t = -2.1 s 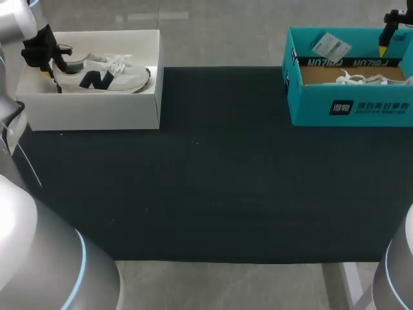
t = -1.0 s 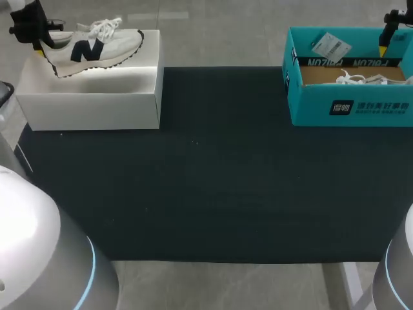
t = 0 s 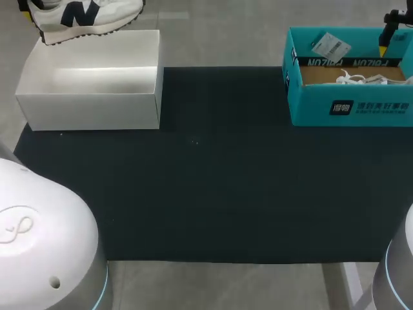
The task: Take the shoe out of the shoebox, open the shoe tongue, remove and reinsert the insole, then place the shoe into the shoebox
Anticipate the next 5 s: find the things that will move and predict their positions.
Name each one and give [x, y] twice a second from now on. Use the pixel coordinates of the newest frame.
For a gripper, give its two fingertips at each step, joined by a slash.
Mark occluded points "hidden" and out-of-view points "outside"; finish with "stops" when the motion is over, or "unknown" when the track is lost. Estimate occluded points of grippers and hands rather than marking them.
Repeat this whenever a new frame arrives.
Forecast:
white sneaker with black N logo: [86, 15] [85, 17] [105, 17] [128, 29] [151, 40] [168, 50] [184, 61] [201, 74] [216, 110] [231, 149] [241, 172]
black insole: hidden hidden hidden hidden hidden hidden hidden hidden hidden [233, 158] [243, 178]
left gripper: [32, 22]/[41, 19] [30, 24]/[39, 21] [46, 23]/[55, 20] [67, 31]/[75, 28] [87, 39]/[96, 37] [102, 50]/[111, 47] [117, 60]/[126, 58] [131, 74]/[141, 72] [146, 112]/[156, 111] [164, 150]/[174, 150] [181, 175]/[190, 174]

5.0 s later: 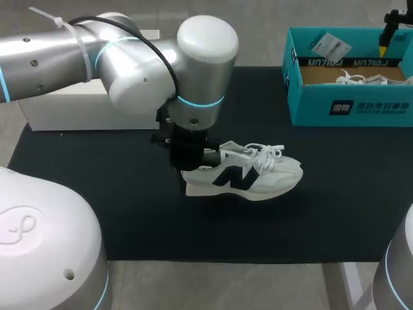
white sneaker with black N logo: [241, 172] [251, 180] [250, 176] [251, 177] stops
black insole: [243, 178] [252, 184] [252, 180] [252, 181] stops
left gripper: [181, 175]/[190, 174] [195, 186]/[203, 185] [196, 187]/[205, 187] [193, 184]/[209, 183] [190, 180]/[213, 179] [183, 175]/[214, 174] [174, 163]/[210, 150] [177, 186]/[206, 158] [174, 185]/[189, 150] [176, 177]/[181, 138] [175, 178]/[174, 140]

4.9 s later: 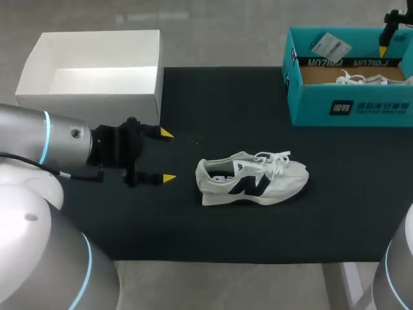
left gripper: [177, 176]/[174, 138] [170, 187]/[172, 151] [175, 192]/[177, 159] [192, 188]/[190, 158] [203, 189]/[200, 161] [212, 194]/[208, 165] [216, 196]/[212, 168] stops
right gripper: [381, 57]/[412, 63] [381, 57]/[412, 63] [381, 57]/[412, 63] [381, 57]/[412, 63] [381, 57]/[412, 63] [381, 57]/[412, 63] [381, 57]/[412, 63] [381, 57]/[412, 63] [381, 57]/[412, 63] [381, 58]/[412, 64] [334, 85]/[371, 90]

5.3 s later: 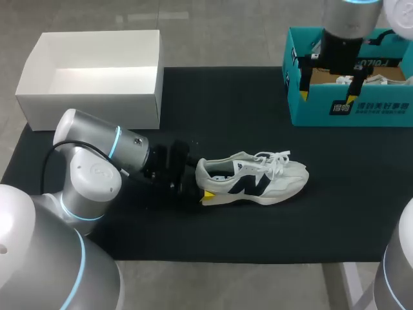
right gripper: [305, 101]/[346, 105] [268, 131]/[307, 136] [247, 151]/[285, 155] [230, 169]/[268, 170] [230, 173]/[261, 173] [240, 169]/[262, 169] [252, 165]/[268, 166] [267, 163]/[284, 164] [283, 162]/[300, 163] [275, 153]/[304, 155] [252, 147]/[289, 143]

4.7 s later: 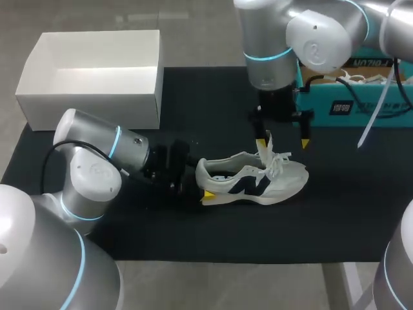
right gripper: [265, 149]/[303, 149] [243, 147]/[279, 138] [245, 160]/[259, 147] [248, 156]/[254, 150] [246, 153]/[250, 149] [237, 158]/[240, 154] [228, 166]/[232, 162] [235, 173]/[238, 168] [241, 180]/[244, 173] [241, 180]/[244, 170] [243, 183]/[246, 172]

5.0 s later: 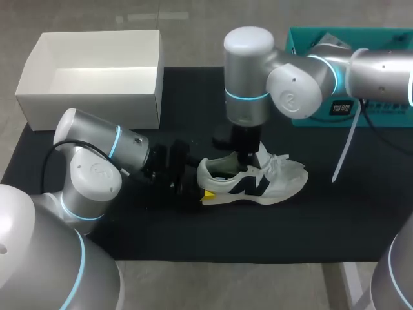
black insole: [253, 183] [253, 183] [254, 183] [254, 183] [247, 165] [237, 143] [228, 121] [227, 110] [228, 102] [229, 97] [231, 100]
right gripper: [243, 183]/[246, 172] [243, 182]/[246, 176] [244, 179]/[246, 174] [244, 176]/[246, 173] [239, 157]/[241, 154] [233, 134]/[235, 130] [228, 111]/[230, 107] [228, 101]/[230, 97] [230, 94]/[232, 90] [232, 90]/[234, 85] [234, 93]/[237, 88]

